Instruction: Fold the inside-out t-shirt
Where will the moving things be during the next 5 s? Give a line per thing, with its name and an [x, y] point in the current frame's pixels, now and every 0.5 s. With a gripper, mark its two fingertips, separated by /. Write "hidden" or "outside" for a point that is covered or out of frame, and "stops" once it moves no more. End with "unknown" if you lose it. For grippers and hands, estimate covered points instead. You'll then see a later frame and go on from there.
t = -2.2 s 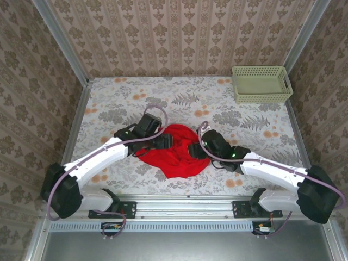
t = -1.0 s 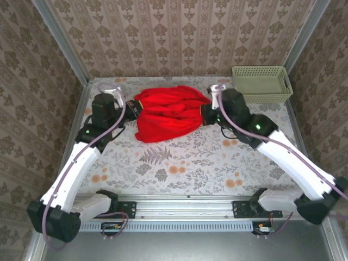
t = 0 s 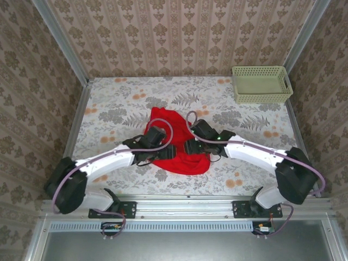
red t-shirt: [175, 142] [176, 139] [176, 138] [172, 138] [172, 134] [173, 127] [175, 132] [176, 138] stops
robot's left gripper: [159, 152]/[172, 152] [166, 153]/[169, 153] [144, 130]/[144, 130] [149, 135]/[149, 135] [148, 137]/[149, 137] [144, 127]/[145, 127] [134, 109]/[141, 107] [129, 147]/[139, 143] [147, 153]/[160, 149] [157, 154]/[163, 152] [157, 147]/[157, 146]
robot's right gripper: [188, 147]/[198, 145] [192, 147]/[192, 147] [203, 124]/[204, 124] [186, 139]/[198, 135] [166, 138]/[179, 132] [175, 119]/[176, 118] [177, 106]/[178, 105] [167, 141]/[178, 135] [188, 146]/[199, 144] [190, 153]/[193, 152] [198, 141]/[198, 141]

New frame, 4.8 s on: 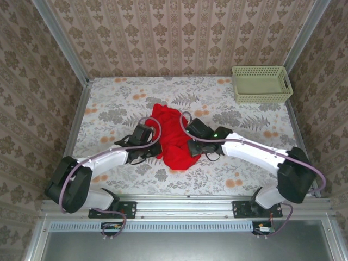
red t-shirt: [176, 138] [176, 138] [176, 138] [176, 138] [177, 137] [179, 136] [179, 136] [180, 136] [177, 119] [171, 100] [172, 112]
robot's left gripper: [159, 149]/[160, 149] [154, 145]/[154, 145] [156, 144]/[157, 144] [157, 145]/[157, 145] [156, 144]/[156, 144] [149, 129]/[156, 128] [146, 149]/[157, 146] [157, 142]/[162, 139] [153, 104]/[153, 104] [142, 93]/[143, 93] [148, 128]/[148, 128]
robot's right gripper: [194, 146]/[194, 146] [208, 140]/[209, 140] [194, 145]/[205, 141] [200, 147]/[205, 145] [208, 139]/[209, 139] [218, 128]/[218, 128] [219, 127]/[219, 127] [225, 126]/[226, 126] [230, 113]/[231, 113] [236, 102]/[237, 102] [218, 125]/[219, 125]

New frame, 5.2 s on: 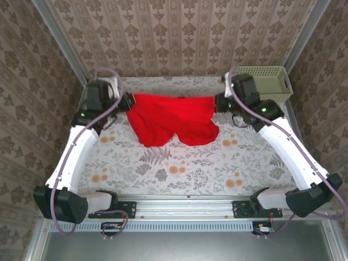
red t-shirt: [172, 117] [162, 124] [157, 132] [174, 144] stops
robot's left gripper: [133, 99]/[134, 99] [106, 73]/[106, 73] [165, 88]/[166, 88] [143, 124]/[157, 122] [146, 147]/[154, 145] [148, 152]/[151, 151] [146, 140]/[146, 140] [151, 155]/[160, 156] [154, 148]/[163, 148] [156, 155]/[162, 154] [155, 152]/[162, 152]
robot's right gripper: [217, 99]/[217, 99] [202, 87]/[202, 87] [227, 126]/[227, 126] [214, 130]/[229, 131] [173, 140]/[184, 138] [175, 137]/[175, 137] [192, 122]/[192, 122] [201, 148]/[210, 147] [176, 142]/[185, 140] [177, 148]/[178, 148] [176, 138]/[176, 138]

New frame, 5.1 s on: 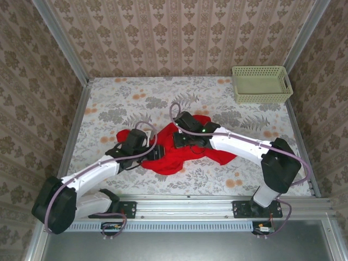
red t-shirt: [174, 144] [174, 144] [174, 144] [174, 144] [175, 145] [175, 146] [175, 146] [175, 146] [175, 146] [176, 147] [178, 153]
robot's left gripper: [155, 151]/[163, 151] [159, 148]/[169, 150] [167, 146]/[167, 146] [168, 141]/[168, 141] [168, 140]/[168, 140] [161, 138]/[161, 138] [171, 143]/[171, 143] [175, 145]/[175, 145] [170, 145]/[177, 146] [172, 158]/[179, 158] [175, 166]/[179, 167]
robot's right gripper: [176, 139]/[176, 139] [172, 138]/[173, 138] [180, 137]/[180, 137] [187, 133]/[193, 131] [179, 143]/[189, 140] [186, 141]/[187, 141] [201, 152]/[202, 152] [190, 143]/[195, 142] [190, 145]/[197, 144] [191, 141]/[195, 140] [189, 150]/[195, 148]

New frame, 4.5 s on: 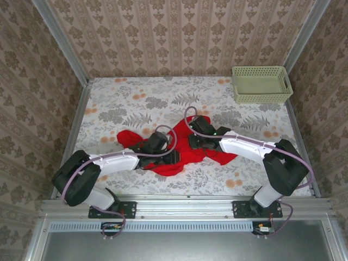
robot's left gripper: [171, 158]/[178, 158] [175, 166]/[179, 167] [174, 165]/[178, 165] [173, 164]/[178, 165] [171, 163]/[177, 163] [164, 161]/[173, 162] [159, 155]/[172, 157] [162, 153]/[176, 156] [179, 147]/[186, 149] [187, 147]/[188, 147] [189, 146]/[189, 146]
robot's right gripper: [191, 141]/[195, 140] [189, 150]/[195, 148] [192, 155]/[199, 152] [191, 157]/[199, 154] [192, 149]/[192, 149] [193, 138]/[194, 138] [195, 136]/[195, 136] [193, 141]/[194, 141] [193, 148]/[193, 147] [207, 150]/[215, 149] [191, 158]/[199, 155]

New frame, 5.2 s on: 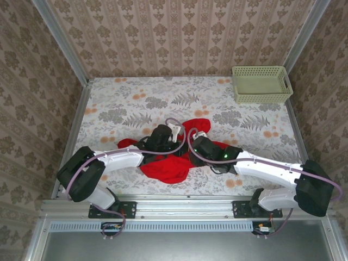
robot's left gripper: [189, 146]/[189, 146] [189, 146]/[189, 146] [180, 142]/[182, 142] [180, 148]/[188, 150] [174, 152]/[182, 154] [169, 153]/[180, 155] [166, 155]/[178, 156] [165, 154]/[177, 156] [153, 151]/[166, 150] [120, 162]/[133, 153] [132, 150]/[137, 146]
robot's right gripper: [192, 155]/[200, 152] [197, 156]/[198, 156] [199, 153]/[200, 153] [203, 159]/[210, 157] [193, 158]/[206, 155] [212, 165]/[215, 164] [207, 164]/[216, 163] [204, 164]/[212, 164] [221, 149]/[221, 149] [220, 140]/[221, 140] [228, 137]/[229, 137]

